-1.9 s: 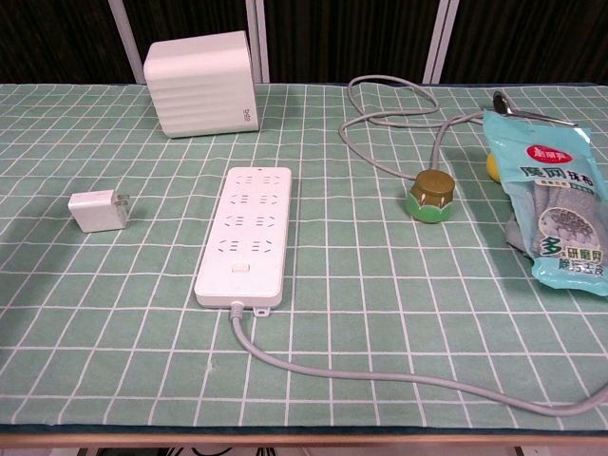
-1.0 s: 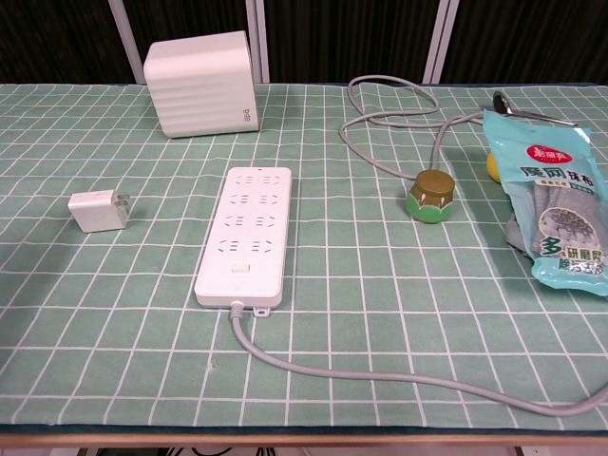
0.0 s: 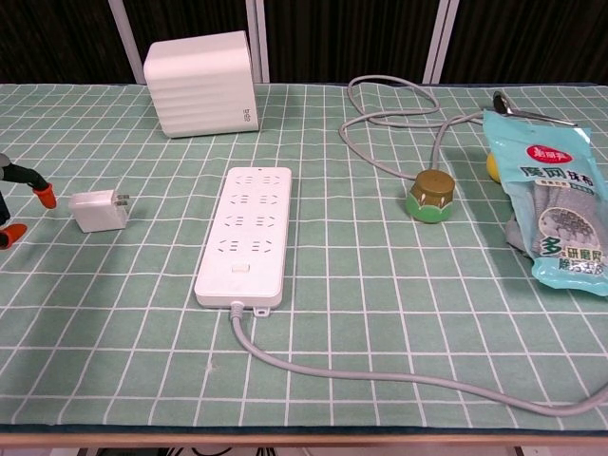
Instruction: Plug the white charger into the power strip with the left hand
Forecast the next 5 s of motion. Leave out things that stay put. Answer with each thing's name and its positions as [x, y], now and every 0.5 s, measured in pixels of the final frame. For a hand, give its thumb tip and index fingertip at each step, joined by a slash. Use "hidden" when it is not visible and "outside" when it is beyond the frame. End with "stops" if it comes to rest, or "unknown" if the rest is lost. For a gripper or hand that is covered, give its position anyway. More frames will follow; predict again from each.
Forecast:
white charger: [99, 211] [111, 206] [128, 203] [138, 206] [138, 206] [138, 206] [138, 206] [142, 192] [165, 152] [191, 139] [206, 154]
left robot hand: [23, 228]/[50, 204] [52, 217]/[77, 193] [85, 202]/[110, 181] [105, 203]/[127, 163] [94, 194]/[109, 156] [115, 207]/[128, 176] [128, 211]/[141, 186] [136, 197]/[146, 172] [159, 157]/[172, 131] [188, 142]/[201, 118] [204, 159]/[219, 136]

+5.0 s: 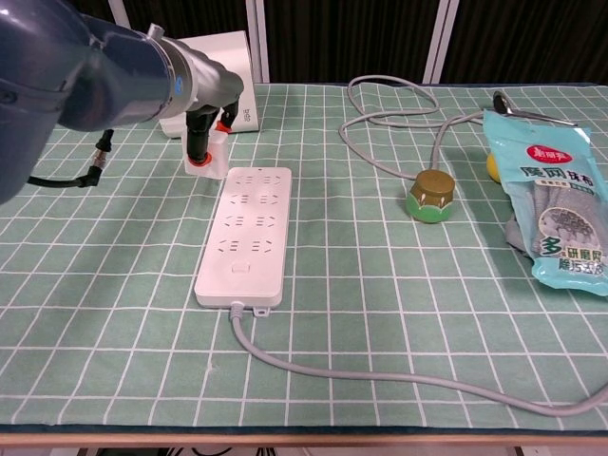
white charger: [206, 154] [227, 166] [232, 170] [233, 172] [232, 178] [235, 181] [240, 184] [246, 186] [238, 187] stops
white power strip: [245, 237] [245, 237] [245, 237] [245, 237] [245, 237] [247, 238] [251, 241] [255, 245] stops
left robot hand: [204, 159]/[219, 136] [225, 173]/[241, 147] [230, 177]/[247, 151] [231, 181]/[249, 153] [230, 188]/[248, 160] [234, 195]/[255, 167] [240, 203]/[263, 177] [246, 209]/[268, 183] [224, 209]/[275, 149] [227, 185]/[270, 107] [271, 106]/[279, 88]

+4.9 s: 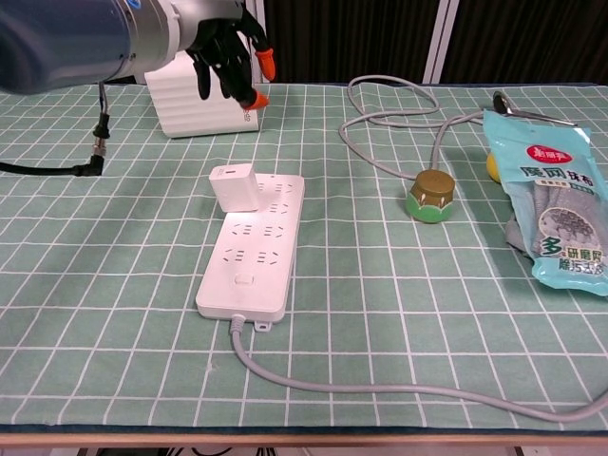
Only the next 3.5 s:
left robot hand: [263, 102]/[271, 77] [303, 125]/[313, 130] [315, 139]/[330, 141] [295, 131]/[311, 133] [316, 141]/[332, 142] [313, 146]/[329, 149] [295, 114]/[305, 119] [279, 87]/[286, 94]

